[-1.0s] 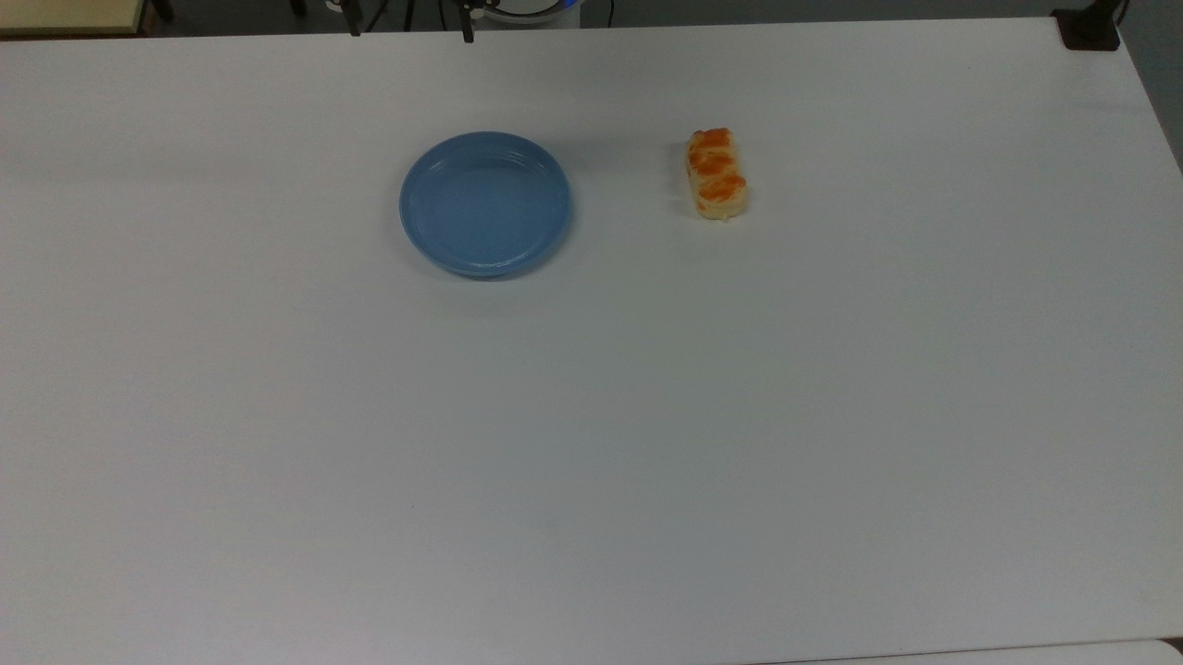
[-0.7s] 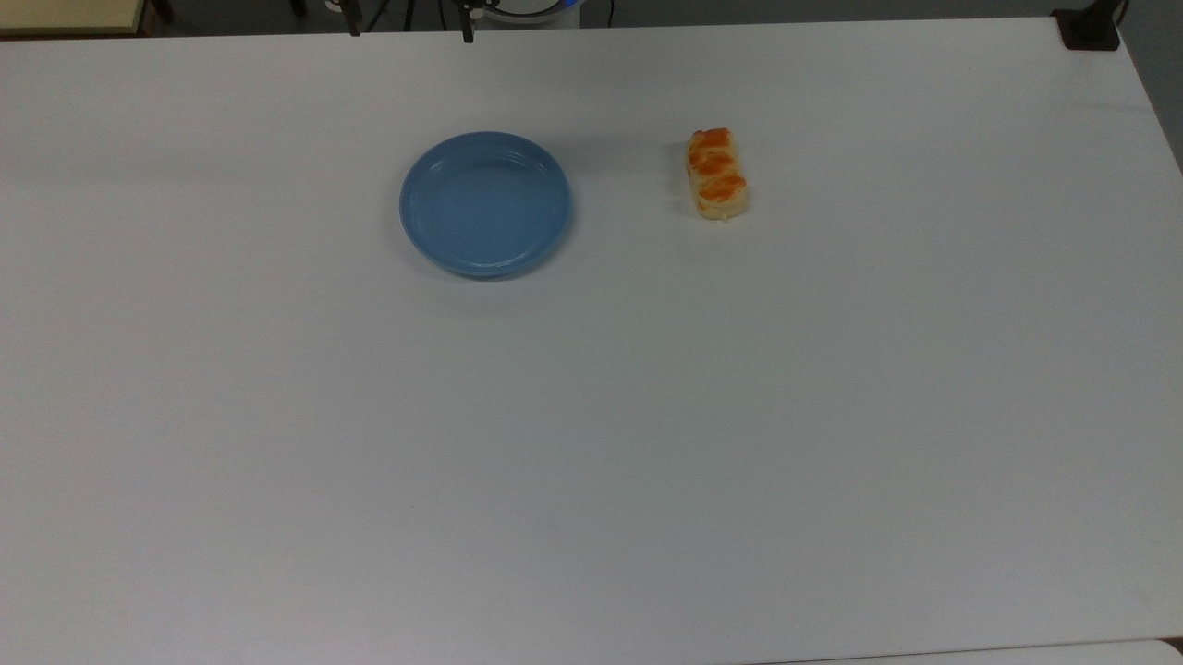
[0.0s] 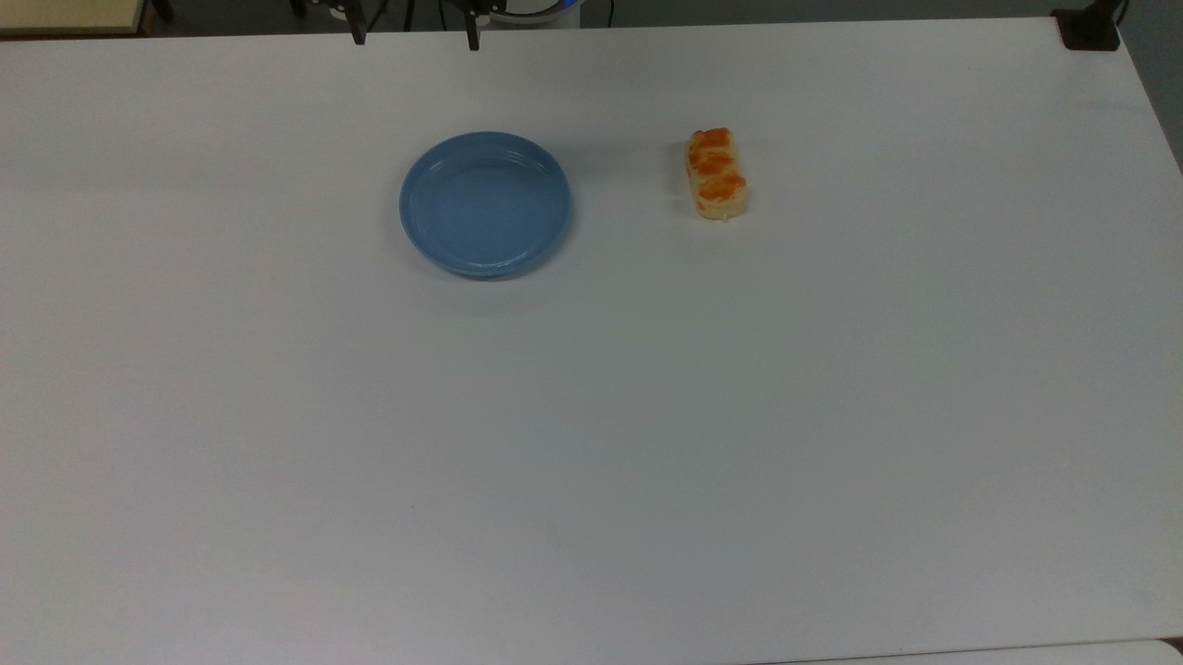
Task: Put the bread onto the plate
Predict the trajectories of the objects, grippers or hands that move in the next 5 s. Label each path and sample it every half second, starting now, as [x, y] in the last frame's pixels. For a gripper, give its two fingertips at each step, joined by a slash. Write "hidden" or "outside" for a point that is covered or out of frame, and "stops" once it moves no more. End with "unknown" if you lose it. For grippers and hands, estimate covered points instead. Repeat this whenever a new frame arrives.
golden bread: [717, 174] [717, 174] [717, 174] [717, 174] [718, 174] [723, 175] [651, 152] [494, 194] [496, 211] stops
gripper: [370, 46]/[469, 53] [396, 67]/[495, 72] [554, 98]/[648, 97] [696, 128]/[774, 120] [686, 152]/[756, 144] [704, 179]/[734, 176] [630, 153]/[652, 152] [479, 188]/[506, 187] [463, 205]/[525, 201] [419, 129]/[509, 134] [380, 74]/[480, 84]

